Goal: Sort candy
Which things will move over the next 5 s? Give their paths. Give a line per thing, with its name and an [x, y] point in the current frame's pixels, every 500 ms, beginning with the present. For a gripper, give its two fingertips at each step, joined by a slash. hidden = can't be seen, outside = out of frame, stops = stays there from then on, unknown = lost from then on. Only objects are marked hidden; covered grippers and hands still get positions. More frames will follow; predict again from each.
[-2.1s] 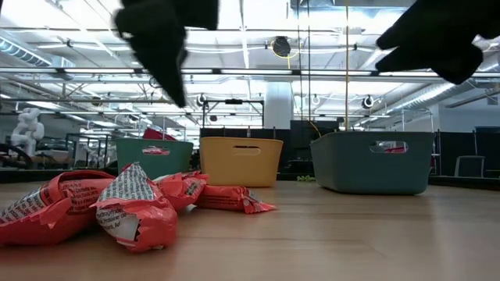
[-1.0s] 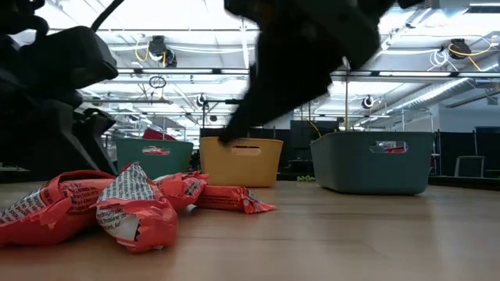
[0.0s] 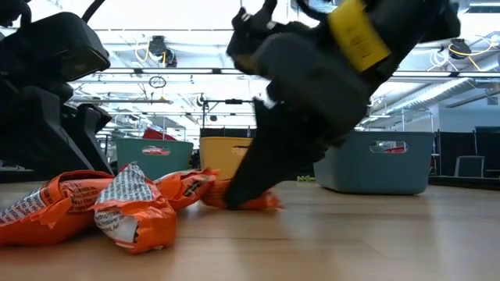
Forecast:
red-orange wrapped candy bar: [241, 195] [302, 98] [353, 81] [362, 111] hidden hidden hidden hidden hidden hidden hidden
red-orange wrapped candy bar: [183, 189] [182, 197] stops
robot's right gripper: [233, 202]/[238, 199] [295, 95]/[298, 97] [367, 74]/[372, 74] [371, 114]/[377, 113] [361, 125]/[368, 127] [360, 125]/[367, 127] [356, 124]/[369, 127] [357, 125]/[371, 128] [324, 93]/[335, 103] [292, 69]/[292, 87] [205, 154]/[211, 153]

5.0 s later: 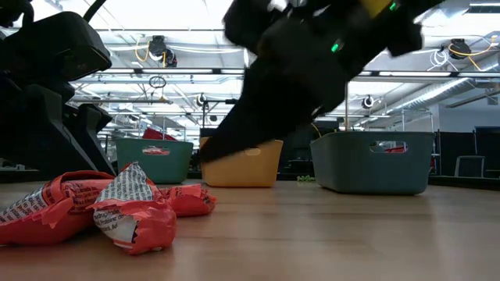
red-orange wrapped candy bar: [182, 200] [185, 196] [226, 172] [283, 84] [358, 98] [370, 120] hidden hidden hidden hidden hidden
red-orange candy with white label: [135, 211] [135, 211] [135, 211] [135, 211] [135, 211] [135, 211] [135, 211] [135, 211] [135, 211] [141, 209] [147, 208]
robot's right gripper: [205, 154]/[211, 153] [203, 226]/[205, 224] [220, 145]/[220, 145] [291, 57]/[291, 57] [366, 85]/[366, 85] [372, 104]/[375, 105] [363, 103]/[376, 107] [315, 68]/[327, 81] [277, 80]/[279, 95] [182, 74]/[199, 97] [116, 151]/[158, 167]

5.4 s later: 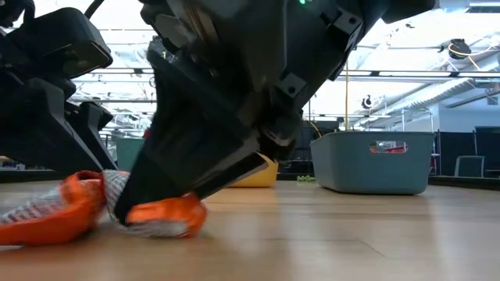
red-orange candy with white label: [152, 207] [216, 174] [299, 102] [353, 77] [358, 107] [382, 148] stops
robot's right gripper: [142, 233]/[167, 228] [212, 140]/[214, 141] [311, 55]/[312, 55] [347, 82]/[348, 82] [351, 112]/[354, 112] [341, 109]/[352, 111] [342, 110]/[354, 114] [335, 99]/[346, 105] [281, 50]/[289, 70] [262, 82]/[273, 103] [111, 57]/[153, 85]

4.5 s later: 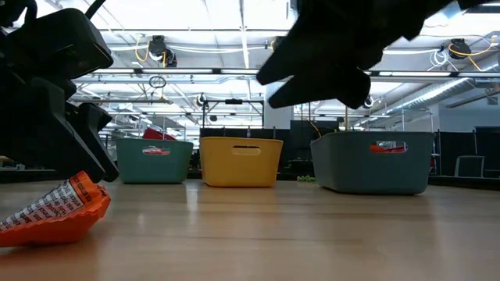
red-orange candy with white label: [55, 214] [55, 214] [56, 218] [124, 202] [238, 110] [292, 80] [314, 75] hidden hidden hidden hidden
robot's right gripper: [262, 82]/[273, 103] [111, 57]/[153, 85] [72, 216]/[136, 212] [118, 206]/[123, 205] [247, 102]/[247, 102] [277, 64]/[278, 64] [336, 85]/[337, 85] [353, 114]/[359, 114] [348, 115]/[359, 116] [354, 120]/[364, 123] [346, 109]/[351, 114]

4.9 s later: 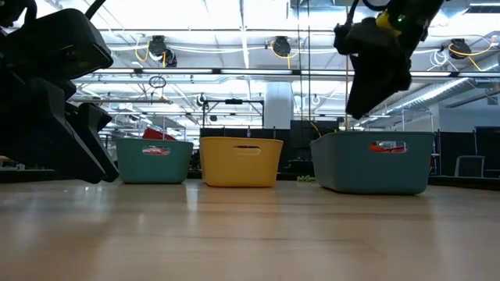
robot's left gripper: [112, 179]/[98, 179] [115, 178]/[100, 179] [126, 124]/[116, 121] [113, 82]/[103, 74] [106, 84]/[95, 76] [103, 83]/[92, 76] [103, 71]/[91, 62] [130, 36]/[118, 26] [111, 54]/[99, 44] [109, 51]/[97, 41] [112, 47]/[100, 37]
robot's right gripper: [350, 115]/[357, 119] [347, 87]/[344, 95] [367, 79]/[359, 88] [409, 94]/[393, 99] [422, 108]/[410, 112] [427, 96]/[413, 100] [434, 94]/[419, 99] [426, 71]/[411, 78] [419, 86]/[407, 94] [420, 75]/[406, 87] [430, 77]/[413, 89]

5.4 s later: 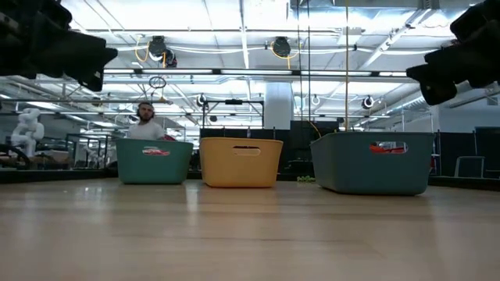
robot's left gripper: [116, 56]/[104, 47] [116, 57]/[104, 48] [116, 61]/[103, 53] [116, 62]/[105, 54] [129, 69]/[124, 63] [135, 88]/[135, 84] stops
robot's right gripper: [424, 61]/[408, 73] [405, 57]/[394, 69] [399, 71]/[388, 82] [396, 89]/[386, 99] [396, 89]/[386, 98] [400, 87]/[388, 97] stops

